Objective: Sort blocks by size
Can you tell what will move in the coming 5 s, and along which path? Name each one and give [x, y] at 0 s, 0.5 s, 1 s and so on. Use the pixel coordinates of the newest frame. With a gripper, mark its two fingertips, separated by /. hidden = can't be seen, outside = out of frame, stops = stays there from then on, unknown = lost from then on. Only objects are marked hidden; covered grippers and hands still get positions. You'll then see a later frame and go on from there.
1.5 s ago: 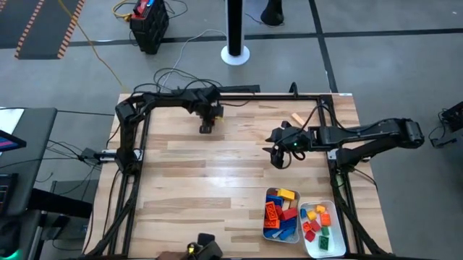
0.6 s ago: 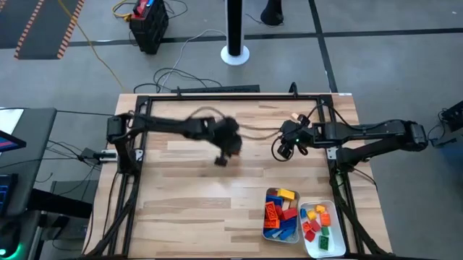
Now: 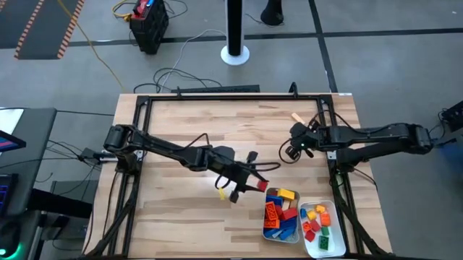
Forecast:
red block: [262, 186] [266, 189] [270, 192] [274, 194] [274, 196] stops
robot's left gripper: [267, 184]/[264, 191] [280, 192]/[277, 198] [286, 195]/[283, 204] [280, 189]/[274, 199] [261, 174]/[258, 184] [253, 169]/[251, 178] [251, 163]/[250, 172] [250, 161]/[248, 170] [249, 160]/[248, 169] [245, 157]/[244, 166] [238, 151]/[237, 160]
robot's right gripper: [289, 139]/[294, 134] [288, 138]/[292, 133] [289, 142]/[293, 136] [294, 134]/[298, 129] [293, 120]/[297, 115] [294, 122]/[300, 116] [294, 122]/[301, 116] [295, 122]/[300, 117] [290, 122]/[293, 118] stops

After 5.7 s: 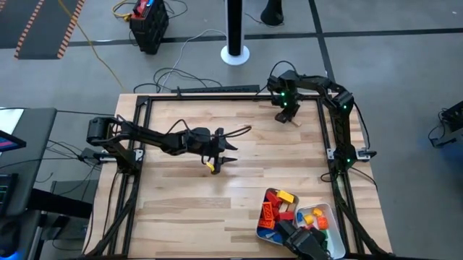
long wooden block: [294, 121] [291, 119] hidden hidden hidden hidden [280, 203] [281, 203] [281, 203] [281, 203] [286, 206]
robot's left gripper: [238, 151]/[237, 160] [237, 149]/[237, 158] [237, 149]/[237, 158] [237, 150]/[236, 159] [237, 149]/[237, 158] [239, 147]/[239, 156] [239, 147]/[240, 156] [240, 171]/[238, 180] [254, 180]/[253, 189] [254, 189]/[253, 197] [260, 199]/[259, 208]
robot's right gripper: [289, 120]/[292, 118] [289, 119]/[292, 116] [292, 116]/[295, 113] [296, 133]/[299, 130] [297, 178]/[300, 175] [277, 203]/[278, 198] [276, 207]/[279, 196] [289, 210]/[292, 199] [309, 211]/[315, 200] [319, 201]/[325, 190] [318, 200]/[325, 190]

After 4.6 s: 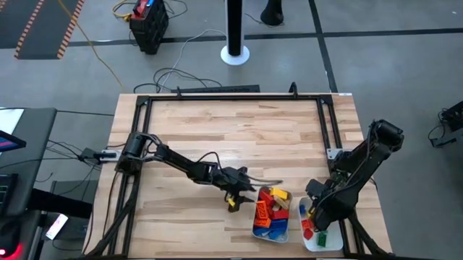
red block: [265, 197] [274, 201] stops
robot's left gripper: [256, 192]/[255, 201] [260, 202]/[258, 211] [255, 218]/[253, 227] [263, 217]/[261, 227] [261, 207]/[259, 217] [232, 175]/[232, 183] [207, 152]/[209, 158] [194, 148]/[195, 152] [191, 150]/[191, 152] [190, 153]/[190, 155] [185, 157]/[185, 158]
robot's right gripper: [320, 198]/[327, 188] [319, 200]/[326, 189] [322, 199]/[330, 188] [319, 195]/[327, 185] [304, 192]/[311, 181] [295, 177]/[299, 168] [290, 157]/[292, 150] [294, 148]/[295, 142] [294, 145]/[294, 139] [290, 145]/[291, 140] [290, 145]/[291, 141]

